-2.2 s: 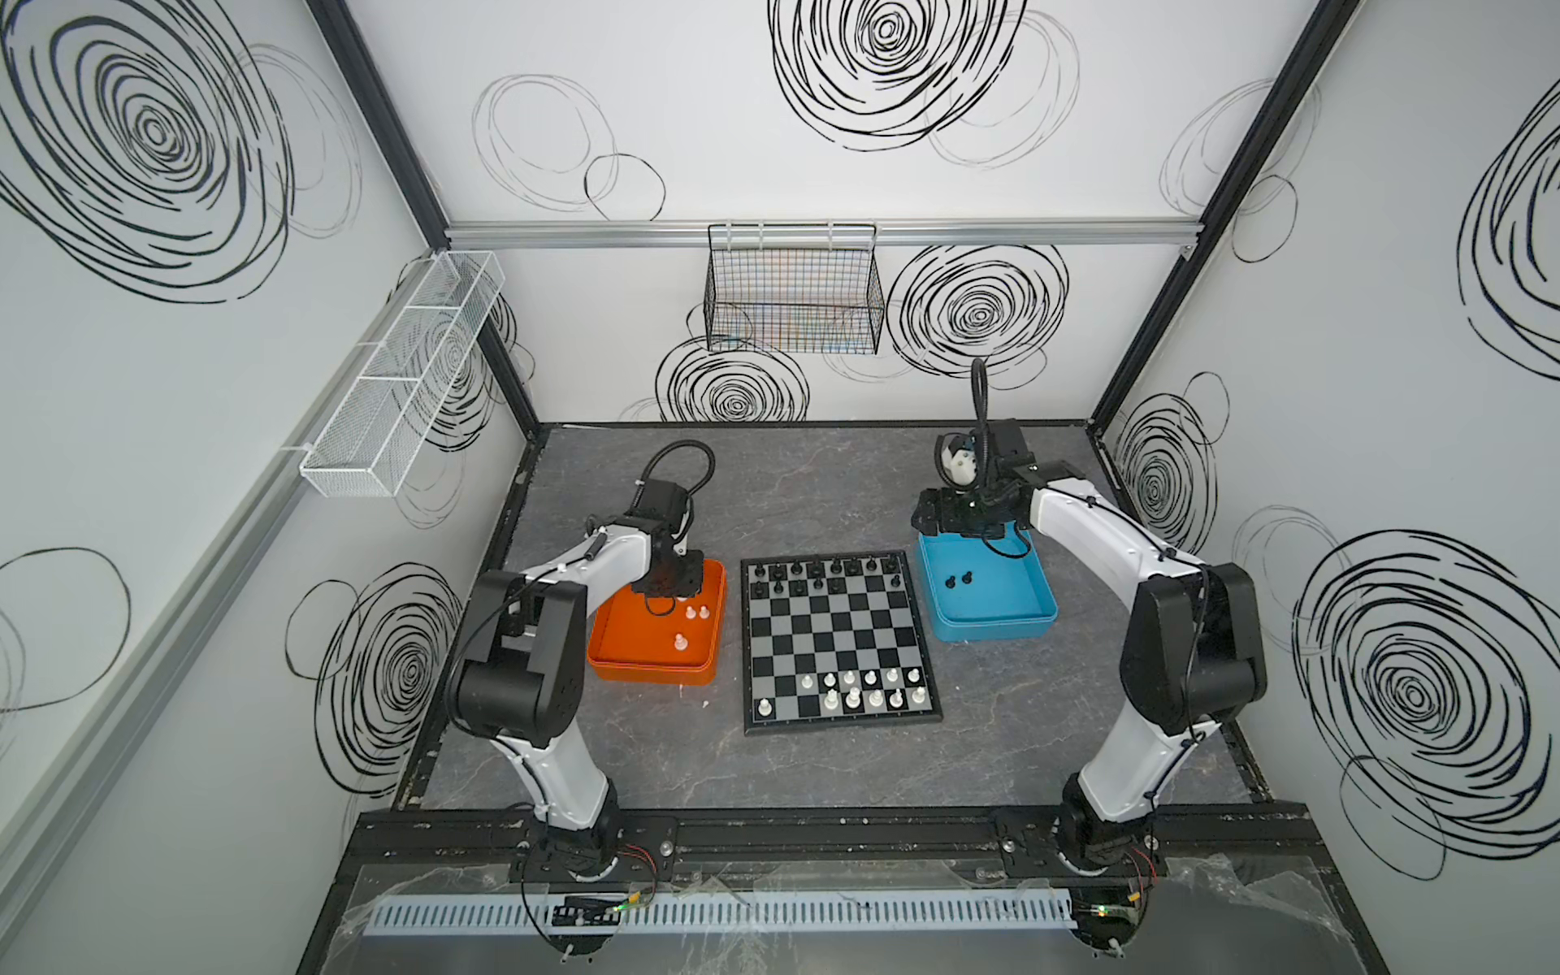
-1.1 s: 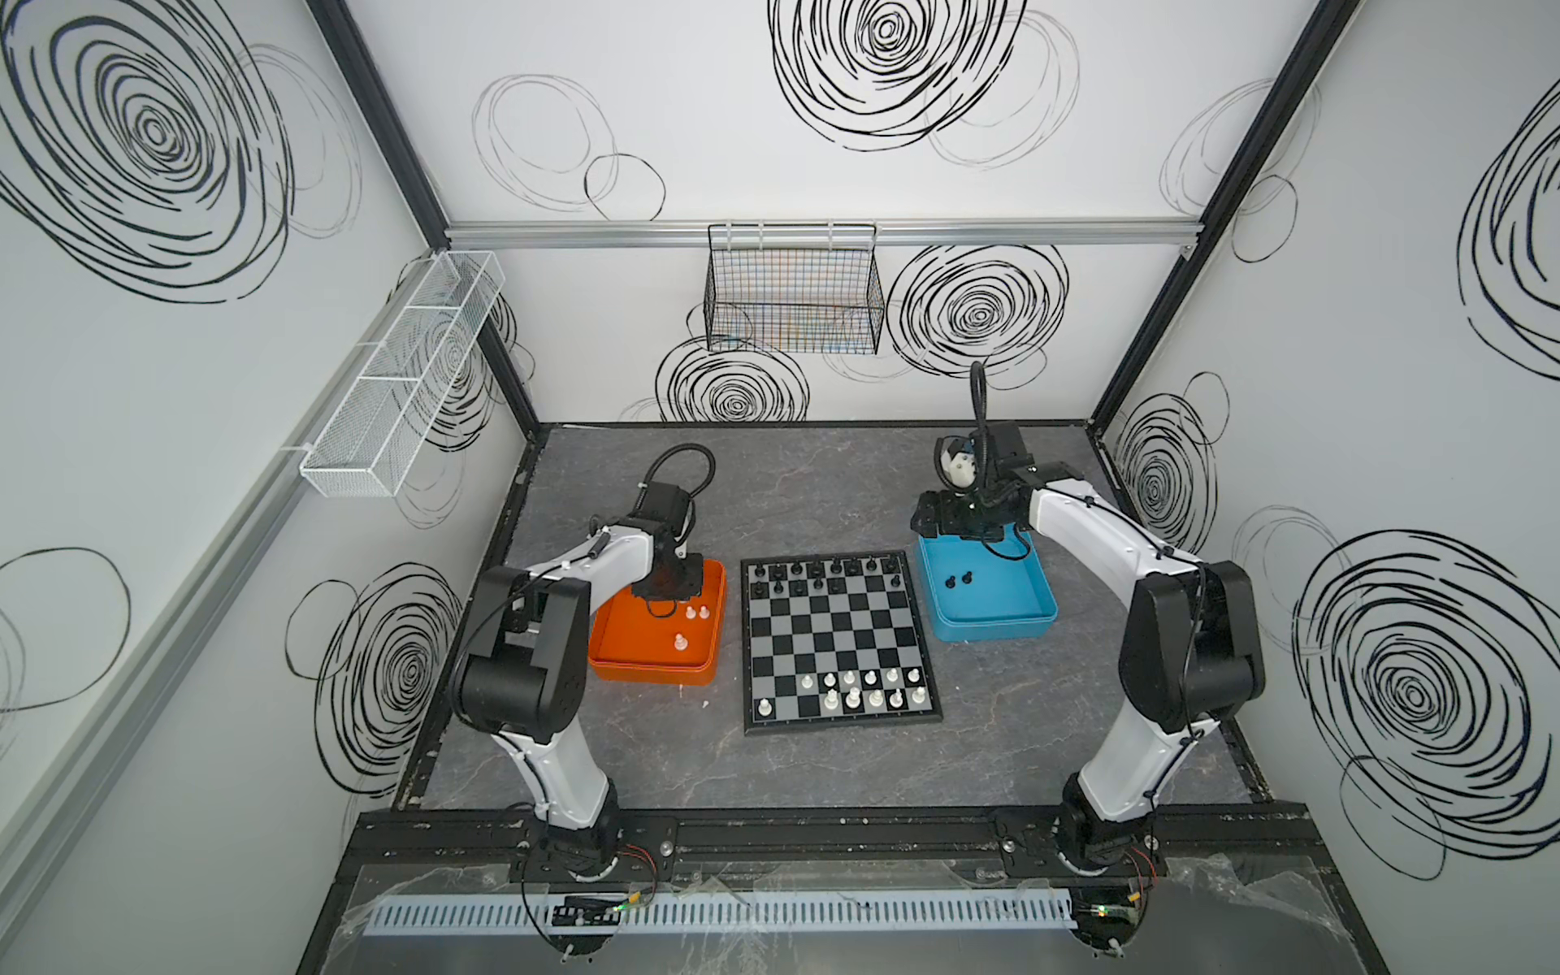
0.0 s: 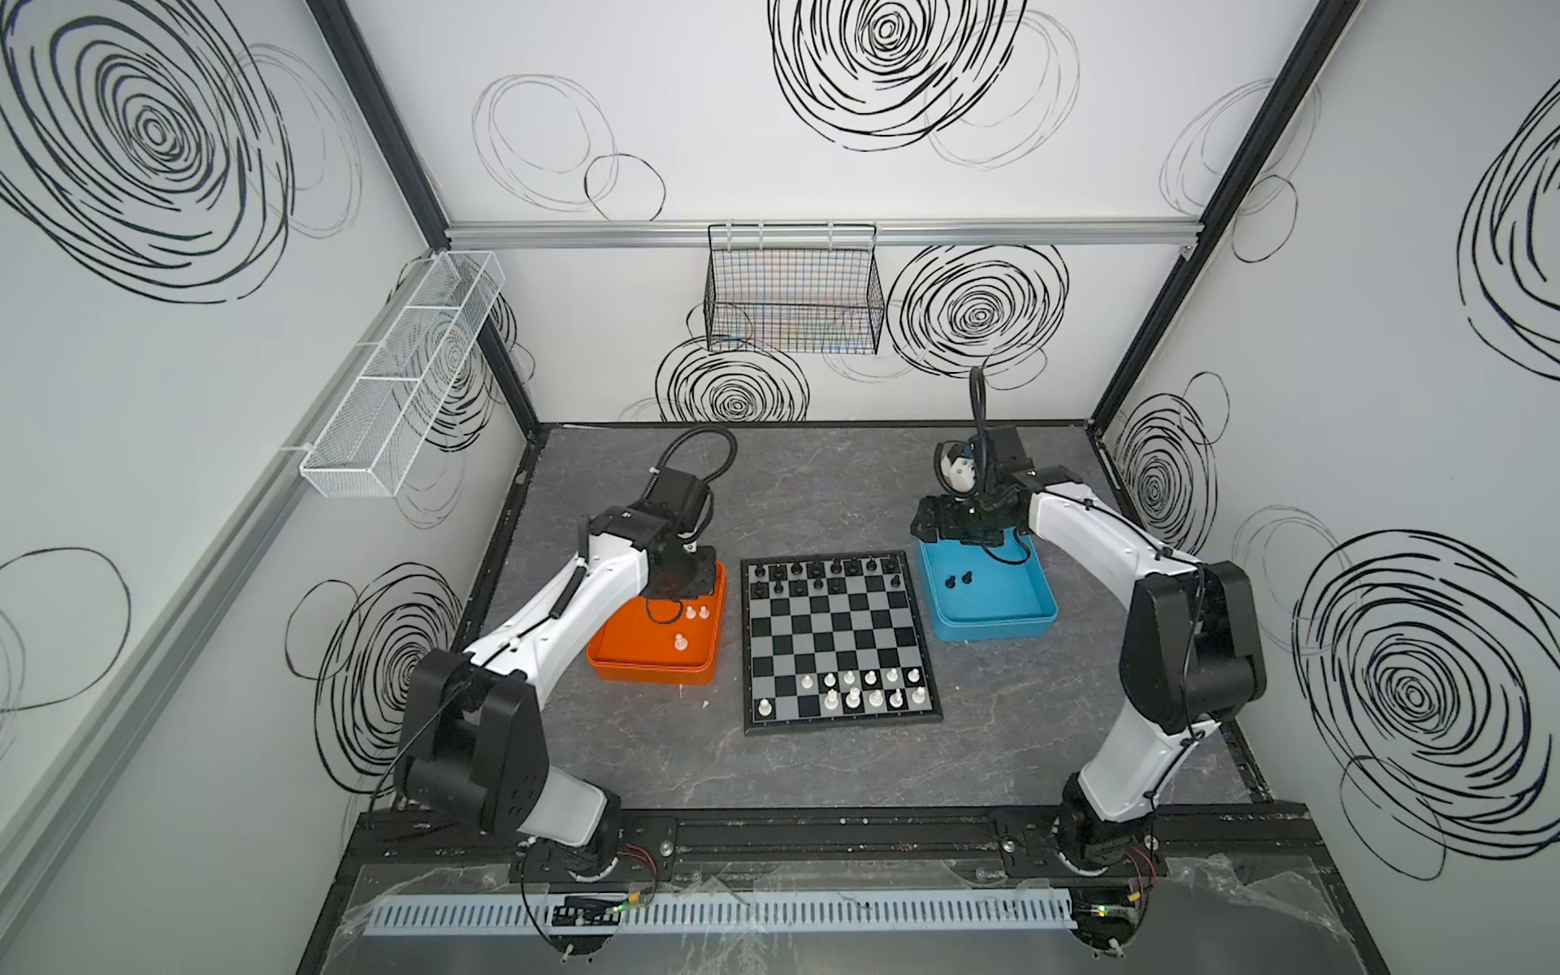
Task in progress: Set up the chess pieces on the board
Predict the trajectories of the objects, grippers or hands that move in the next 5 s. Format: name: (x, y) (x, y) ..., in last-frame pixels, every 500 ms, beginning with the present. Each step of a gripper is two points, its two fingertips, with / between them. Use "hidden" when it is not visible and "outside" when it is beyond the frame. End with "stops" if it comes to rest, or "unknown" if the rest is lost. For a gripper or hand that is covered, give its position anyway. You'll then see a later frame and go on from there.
left gripper: (685, 595)/(695, 595) (720, 631)/(729, 633) (754, 668)/(764, 672) (776, 692)/(786, 697) (779, 697)/(789, 702) (782, 702)/(792, 707) (782, 702)/(792, 707) (782, 702)/(792, 707) (780, 700)/(794, 707) (780, 698)/(797, 705) (773, 675)/(791, 682)

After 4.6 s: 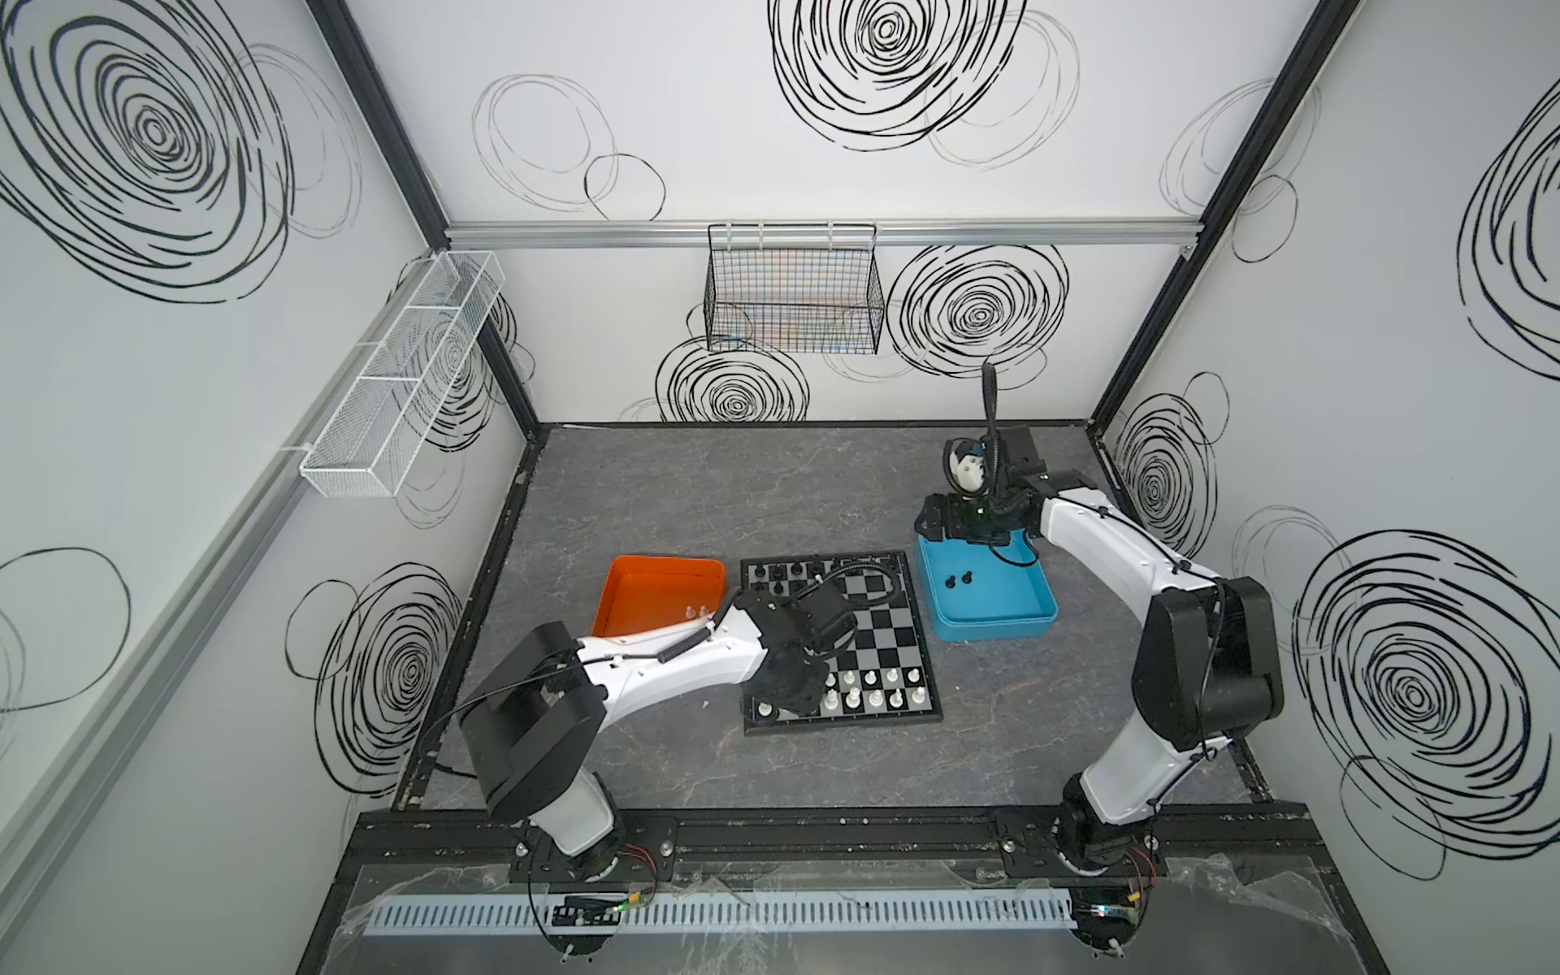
left gripper: (780, 697)/(797, 704) (771, 669)/(790, 677) (774, 682)/(793, 689) (779, 699)/(797, 706) (781, 701)/(794, 707) (782, 702)/(792, 707) (782, 702)/(792, 707) (782, 702)/(792, 707) (781, 701)/(795, 707) (785, 693)/(802, 701) (775, 645)/(793, 651)
right gripper: (951, 539)/(970, 539) (973, 532)/(993, 533) (982, 529)/(1002, 531) (981, 530)/(1000, 533) (980, 533)/(999, 535) stops

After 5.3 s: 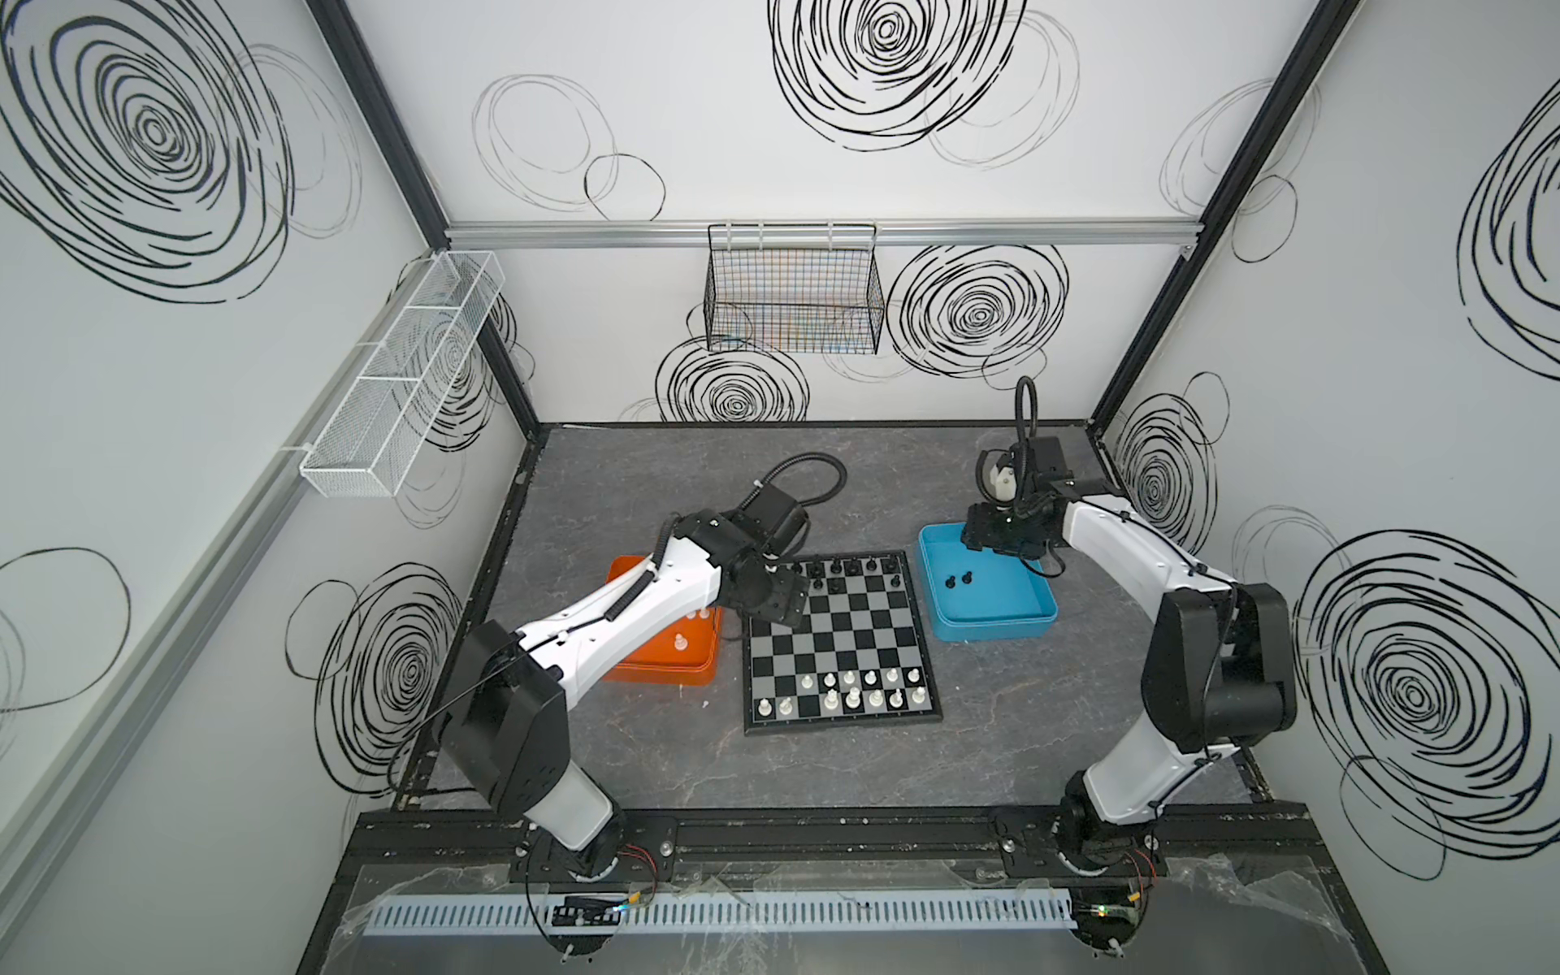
left gripper: (765, 612)/(785, 617) (707, 585)/(726, 587) (707, 587)/(726, 589) (707, 589)/(726, 591) (705, 589)/(725, 592) (702, 587)/(721, 590) (698, 585)/(717, 588) (688, 589)/(708, 589) stops
right gripper: (987, 551)/(1007, 553) (977, 573)/(997, 575) (972, 574)/(989, 575) (966, 575)/(980, 575) (956, 572)/(968, 572) (939, 563)/(950, 563) (922, 555)/(932, 555) (897, 568)/(907, 566) (890, 573)/(899, 570) (880, 578)/(890, 575) (875, 580)/(885, 578)

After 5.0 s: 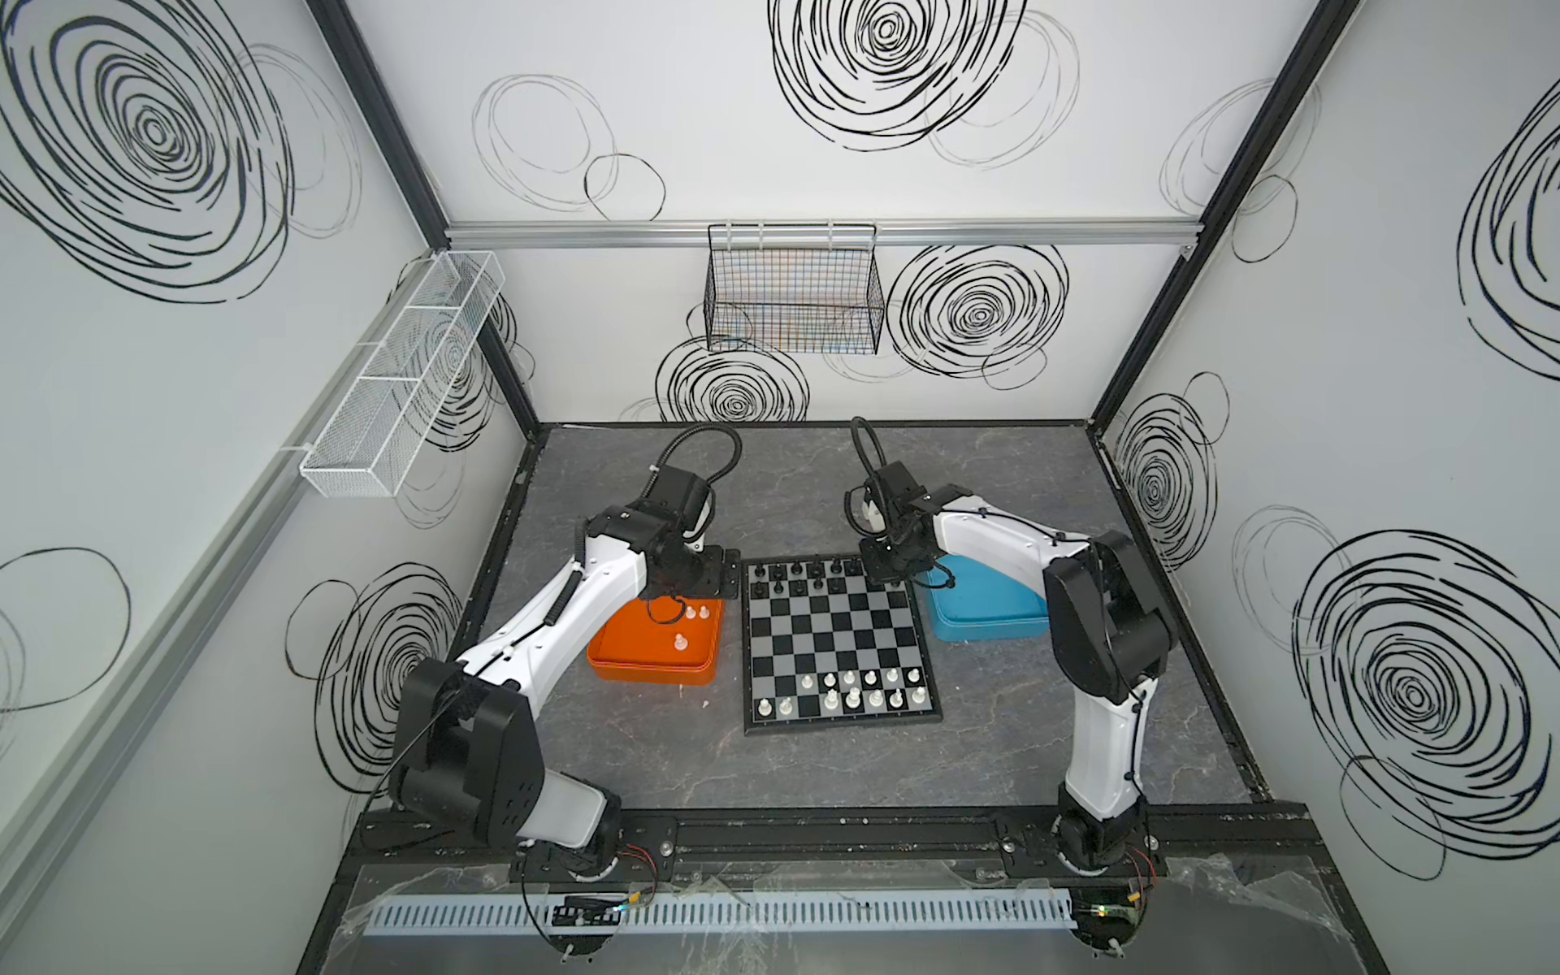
left gripper: (687, 595)/(707, 595) (687, 595)/(707, 595) (687, 595)/(707, 595) (687, 595)/(707, 595) (687, 595)/(707, 595) (687, 595)/(707, 595) (682, 595)/(702, 595) (659, 607)/(678, 607) (650, 631)/(669, 631) (655, 635)/(674, 635) (664, 637)/(683, 637)
right gripper: (875, 580)/(885, 578) (873, 583)/(882, 580) (872, 583)/(882, 580) (871, 583)/(881, 580) (870, 583)/(880, 580) (870, 582)/(883, 580) (876, 572)/(893, 570) (910, 536)/(927, 536) (937, 532)/(954, 532) (941, 538)/(958, 538) (946, 542)/(963, 542)

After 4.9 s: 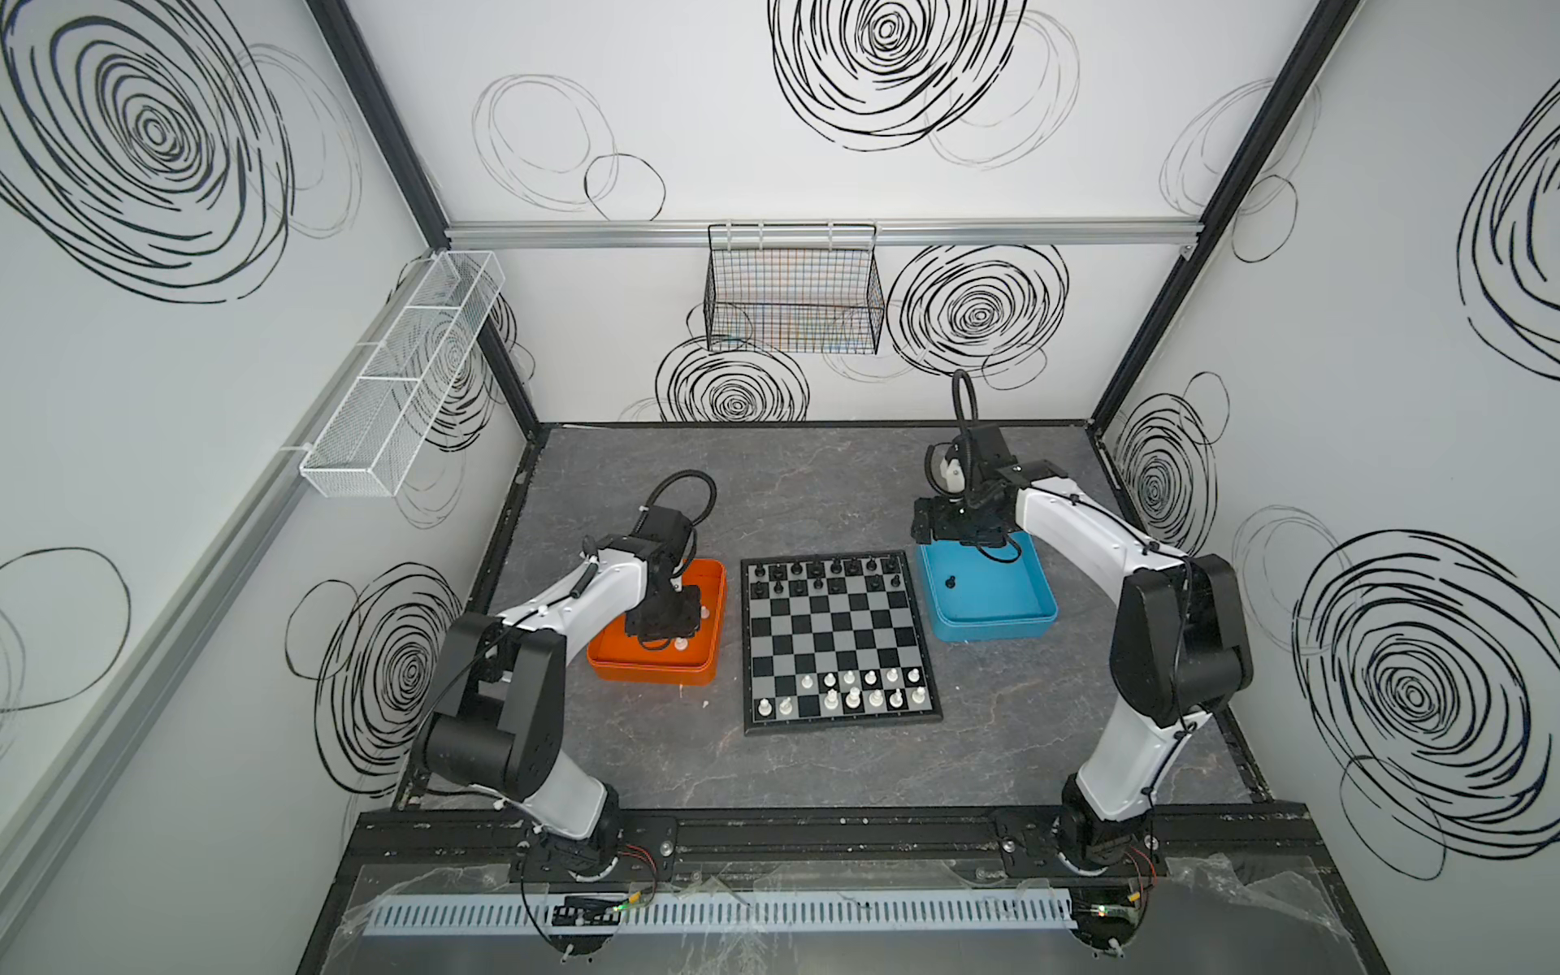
left gripper: (663, 636)/(682, 636) (670, 638)/(687, 638) (675, 639)/(685, 639) (675, 632)/(685, 632) (703, 642)/(713, 643) (749, 665)/(759, 668) (795, 688)/(805, 692) (804, 696)/(814, 701) stops

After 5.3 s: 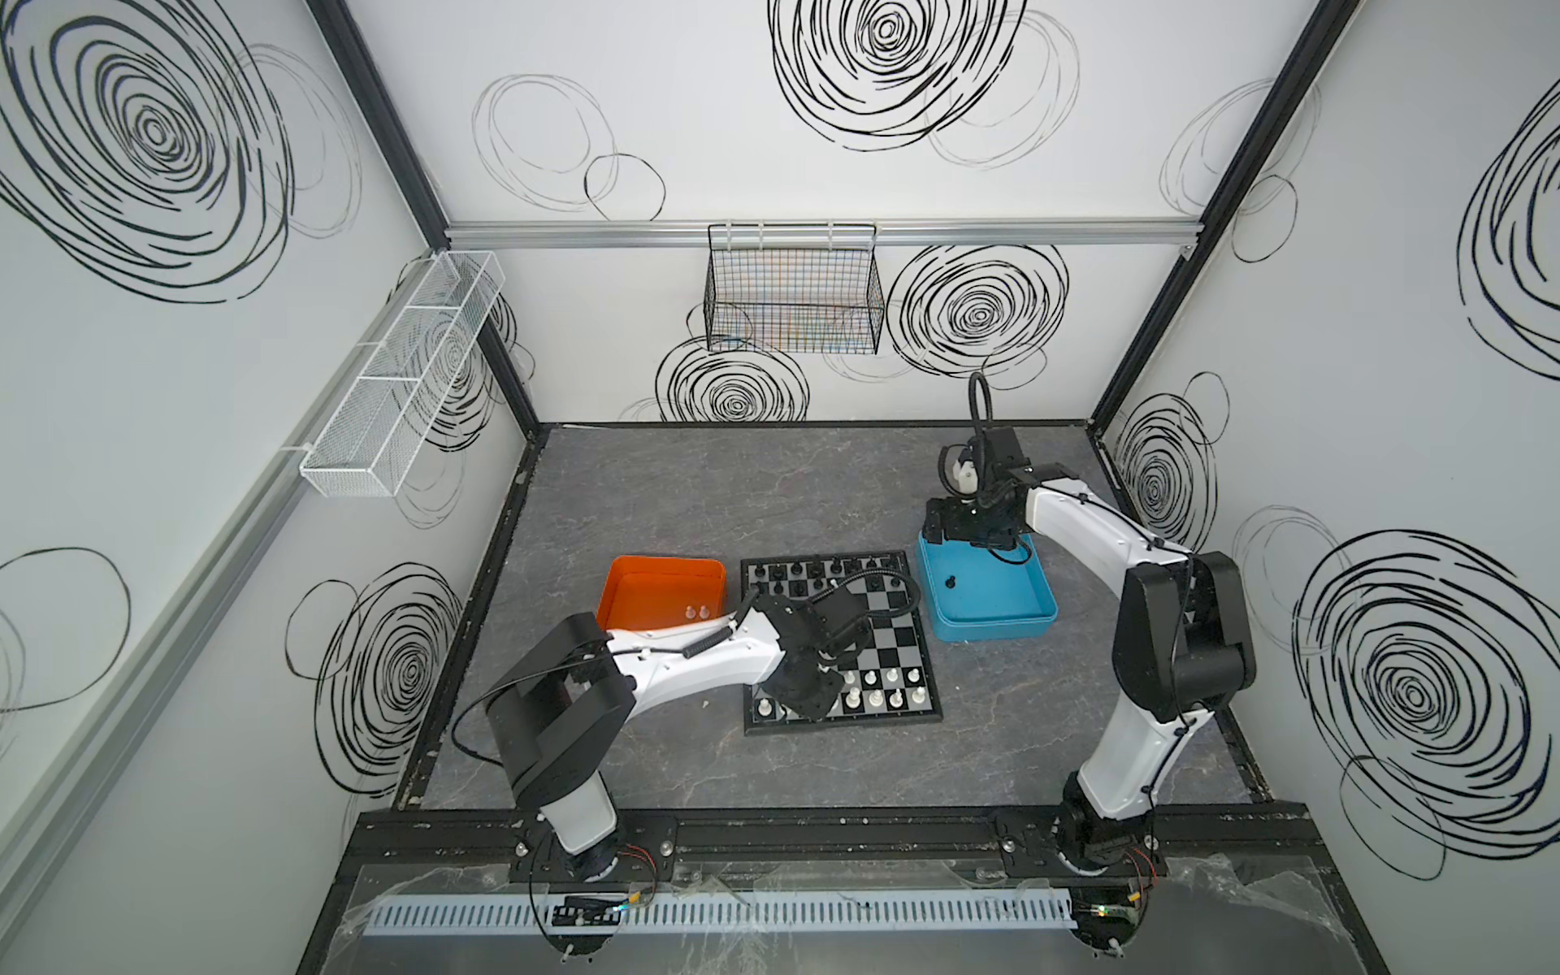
left gripper: (804, 700)/(814, 704) (804, 700)/(814, 704) (804, 700)/(814, 704) (802, 698)/(816, 706) (802, 695)/(817, 705) (802, 681)/(817, 691) (757, 633)/(774, 639) (711, 588)/(730, 591) stops
right gripper: (955, 541)/(973, 541) (955, 541)/(973, 541) (955, 541)/(973, 541) (955, 541)/(973, 541) (955, 541)/(973, 541) (957, 541)/(975, 541) (965, 552)/(982, 553) (970, 565)/(987, 567) (953, 575)/(970, 578) stops

